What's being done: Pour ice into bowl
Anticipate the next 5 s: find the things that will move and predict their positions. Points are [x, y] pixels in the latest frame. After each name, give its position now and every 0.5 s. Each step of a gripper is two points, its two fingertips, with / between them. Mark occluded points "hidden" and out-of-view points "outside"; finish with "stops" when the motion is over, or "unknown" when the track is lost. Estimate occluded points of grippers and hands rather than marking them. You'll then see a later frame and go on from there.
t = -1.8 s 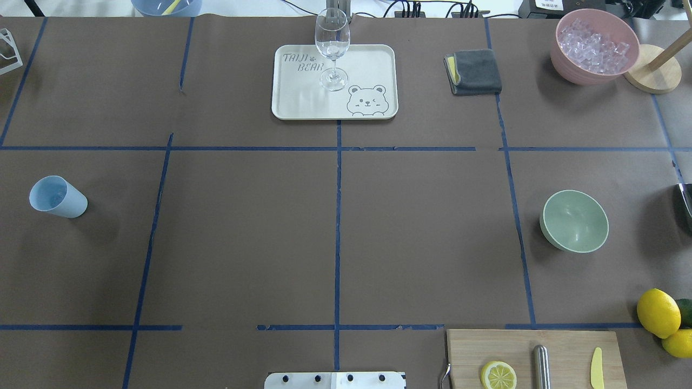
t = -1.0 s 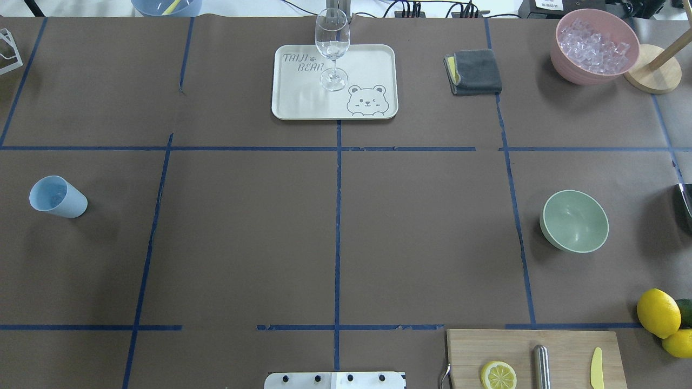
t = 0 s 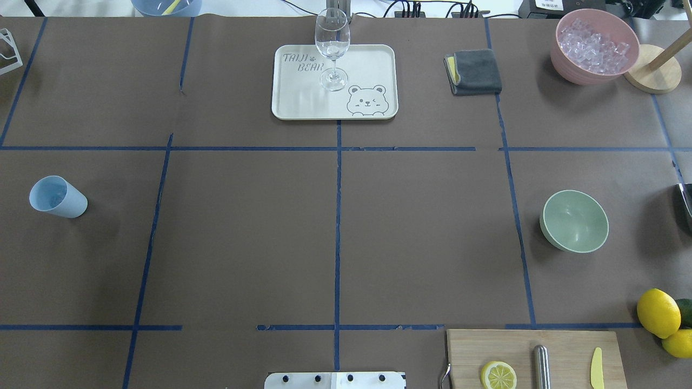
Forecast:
green bowl: [574, 221] [574, 221] [574, 221] [574, 221] [574, 222] [571, 222] [520, 211] [470, 199] [418, 191] [365, 194] [312, 197]
robot's right gripper: outside outside [665, 185]/outside [595, 209]/[631, 199] [581, 221]/[615, 212] [581, 217]/[595, 213] [581, 211]/[583, 211] [530, 193]/[531, 193] [440, 192]/[442, 192] [370, 195]/[371, 195] [332, 198]/[334, 198]

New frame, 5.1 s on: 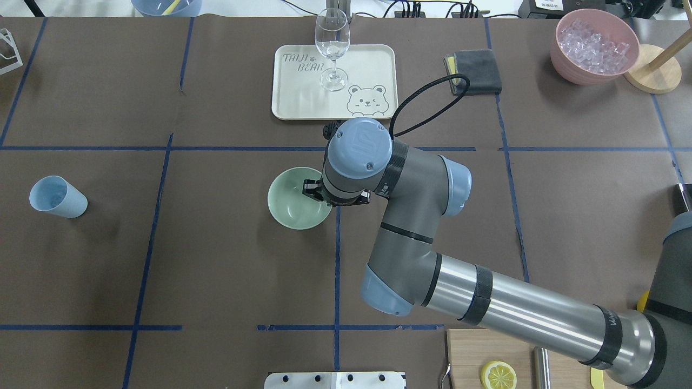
robot's left gripper: outside outside outside outside outside outside outside/[37, 104] [7, 147]/[48, 155] [10, 183]/[53, 185] [12, 200]/[56, 202] [31, 205]/[73, 208]
robot's right gripper: [330, 201]/[332, 201] [326, 201]/[338, 202] [325, 174]/[366, 176] [432, 133]/[474, 125] [605, 124]/[638, 105] outside outside outside outside outside outside

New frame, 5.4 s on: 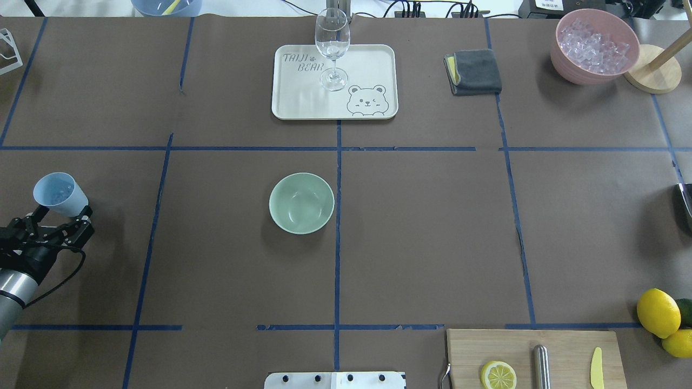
light blue cup: [62, 194] [61, 194] [61, 194] [61, 193] [61, 191] [79, 181] [109, 164] [142, 148] [200, 143] [234, 167] [257, 181]
small batch of ice cubes: hidden hidden hidden hidden hidden hidden hidden [144, 153] [198, 147] [232, 171] [254, 186]
robot's left gripper: [47, 206]/[88, 209] [41, 206]/[83, 209] [42, 202]/[84, 204] [49, 198]/[90, 199] [51, 193]/[90, 194] [73, 189]/[101, 191] [84, 162]/[114, 174] [141, 138]/[170, 155] [191, 127]/[217, 147] [227, 154]/[246, 177] [247, 158]/[258, 181]

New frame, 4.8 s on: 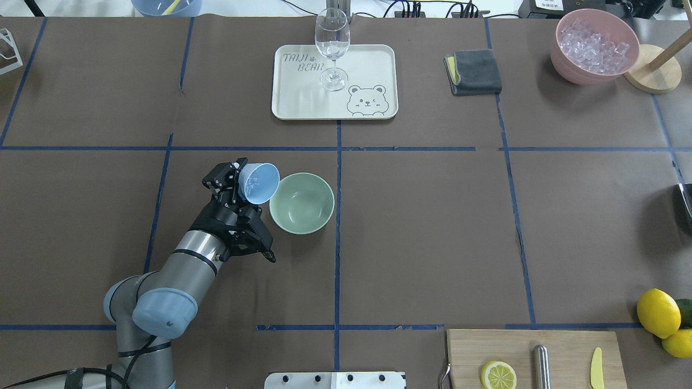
light blue cup: [256, 183] [257, 179] [263, 177] [266, 176] [270, 174] [271, 171] [274, 162] [267, 146] [232, 125] [178, 128] [118, 137]
small batch of ice cubes: [254, 186] hidden hidden hidden [305, 208] stops
robot's left gripper: [244, 160]/[258, 183] [245, 153]/[253, 175] [258, 153]/[258, 173] [269, 153]/[260, 171] [276, 153]/[261, 168] [277, 152]/[261, 166] [273, 136]/[267, 155] [265, 118]/[269, 142] [226, 103]/[238, 130] [171, 114]/[194, 139] [119, 138]/[147, 152]

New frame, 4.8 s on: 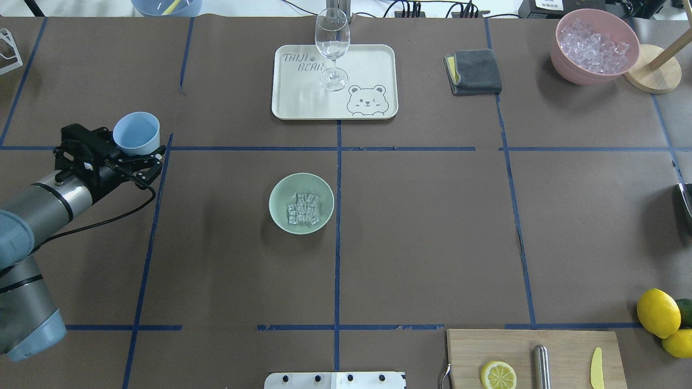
light blue cup: [137, 135] [82, 143] [49, 157] [49, 173] [49, 189] [52, 194] [54, 197] [55, 199] [55, 203] stops
robot's left gripper: [137, 131]/[164, 148] [77, 141]/[107, 148] [52, 159]/[82, 162] [61, 181]/[90, 184] [50, 188]/[79, 192] [52, 194]/[82, 198] [48, 196]/[84, 201] [41, 192]/[83, 198] [32, 183]/[73, 187] [36, 178]/[77, 184] [48, 164]/[89, 182]

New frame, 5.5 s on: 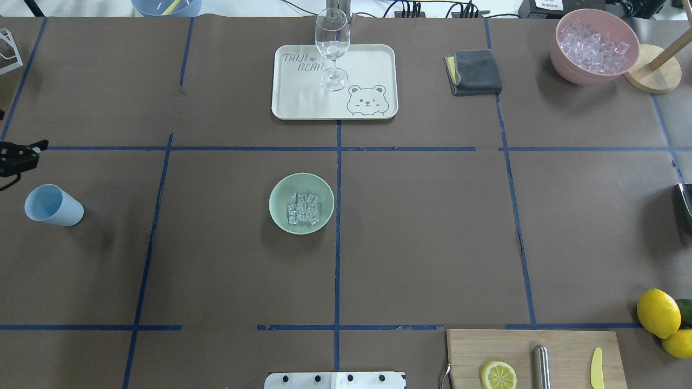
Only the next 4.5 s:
robot's left gripper: [4, 116]/[45, 143] outside outside outside outside stops
robot's right gripper: outside outside outside outside [607, 144]/[644, 136] [464, 156]/[506, 154] [356, 171]/[401, 173] [317, 184]/[359, 187] [315, 196]/[349, 198] [330, 199]/[332, 199]

